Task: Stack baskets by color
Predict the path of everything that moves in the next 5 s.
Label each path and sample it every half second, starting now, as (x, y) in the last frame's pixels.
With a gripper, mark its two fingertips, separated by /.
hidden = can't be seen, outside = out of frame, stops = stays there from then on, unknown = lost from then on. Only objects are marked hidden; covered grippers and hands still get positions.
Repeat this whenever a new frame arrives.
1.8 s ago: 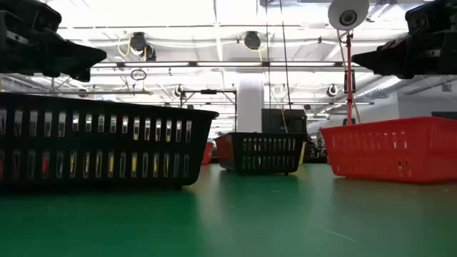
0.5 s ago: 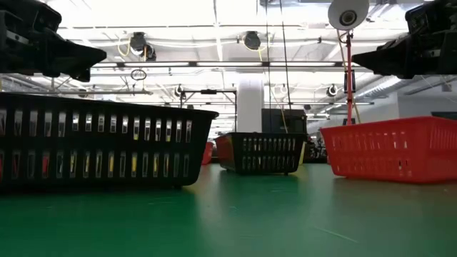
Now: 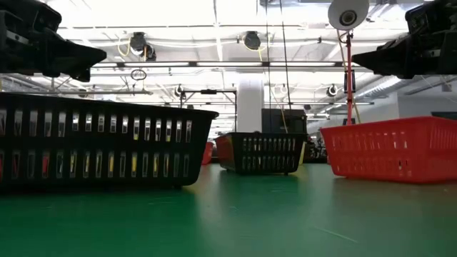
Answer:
robot's left gripper: (104, 54)/(101, 53) (104, 54)/(101, 53) (104, 54)/(101, 53) (104, 54)/(101, 53) (104, 54)/(101, 53) (104, 52)/(102, 51) (104, 52)/(102, 51) (105, 11)/(104, 11) outside outside outside
robot's right gripper: (354, 59)/(354, 59) (354, 59)/(354, 59) (354, 59)/(354, 59) (354, 49)/(354, 49) (352, 10)/(352, 10) outside outside outside outside outside outside

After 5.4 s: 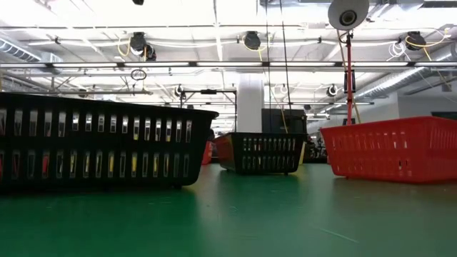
red plastic basket: (396, 150) (396, 150) (396, 150) (396, 150) (396, 150) (394, 146) (392, 142) (351, 105) (307, 68) (273, 43) (238, 17)
robot's right gripper: outside (341, 25)/(341, 25) (360, 55)/(357, 57) (372, 83)/(359, 87) (377, 130)/(363, 130) (379, 140)/(371, 139) (381, 125)/(379, 125) (366, 83)/(366, 84) (321, 54)/(321, 54) (276, 32)/(276, 32) (256, 16)/(257, 17)

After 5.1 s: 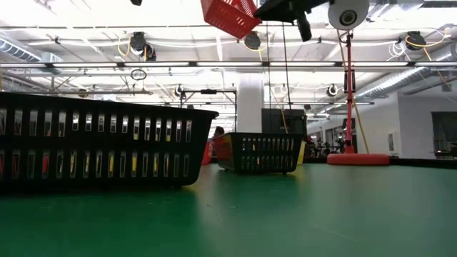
red plastic basket: (231, 12) (230, 34) (214, 53) (199, 71) (196, 94) (195, 114) (194, 121) (196, 126) (198, 130) (196, 142) (194, 149)
robot's right gripper: (255, 16)/(255, 16) (252, 41)/(252, 41) (231, 61)/(231, 62) (215, 73)/(215, 73) (215, 93)/(215, 93) (215, 111)/(215, 111) (213, 121)/(214, 122) (216, 128)/(217, 128) (217, 129)/(217, 129) (215, 127)/(218, 130) (213, 125)/(216, 128)

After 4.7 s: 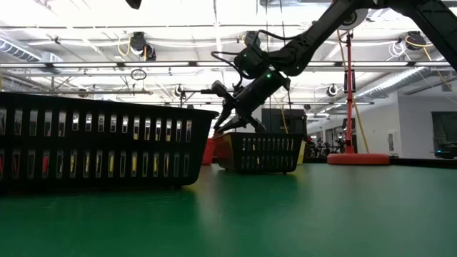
robot's left gripper: outside outside outside outside outside outside outside outside outside outside (118, 64)/(118, 63)
robot's right gripper: (215, 127)/(218, 130) (217, 124)/(218, 125) (225, 130)/(225, 130) (219, 132)/(219, 132) (219, 141)/(219, 141) (217, 143)/(217, 143) (226, 102)/(226, 102) (262, 38)/(262, 38) (287, 13)/(287, 13) (307, 34)/(307, 34) (306, 34)/(306, 34)

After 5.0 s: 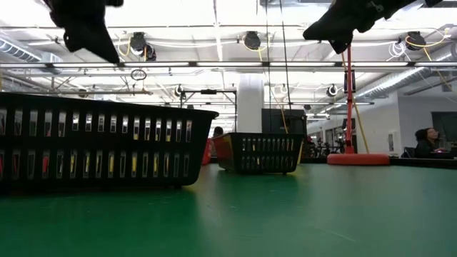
yellow plastic basket: (141, 153) (141, 153) (141, 153) (141, 153) (141, 153) (141, 153) (141, 148) (140, 138) (148, 111) (151, 78) (142, 58)
robot's left gripper: (118, 64)/(118, 63) (129, 90)/(136, 84) (128, 128)/(142, 125) (128, 136)/(142, 135) (127, 140)/(141, 139) (129, 145)/(136, 145) (133, 145)/(135, 145) (136, 129)/(137, 129) (140, 99)/(141, 98) (140, 74)/(140, 74) (131, 48)/(132, 48)

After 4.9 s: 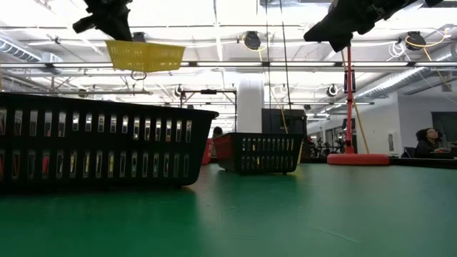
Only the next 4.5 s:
yellow plastic basket: (145, 56) (131, 62) (122, 79) (112, 95) (104, 106) (98, 114) (96, 119) (95, 125) (94, 140) (94, 147)
robot's left gripper: (133, 49)/(134, 49) (120, 54)/(120, 54) (105, 62)/(106, 61) (99, 80)/(100, 80) (90, 95)/(91, 95) (90, 104)/(90, 105) (88, 106)/(89, 106) (86, 111)/(89, 111) (85, 110)/(89, 112) (97, 97)/(105, 99)

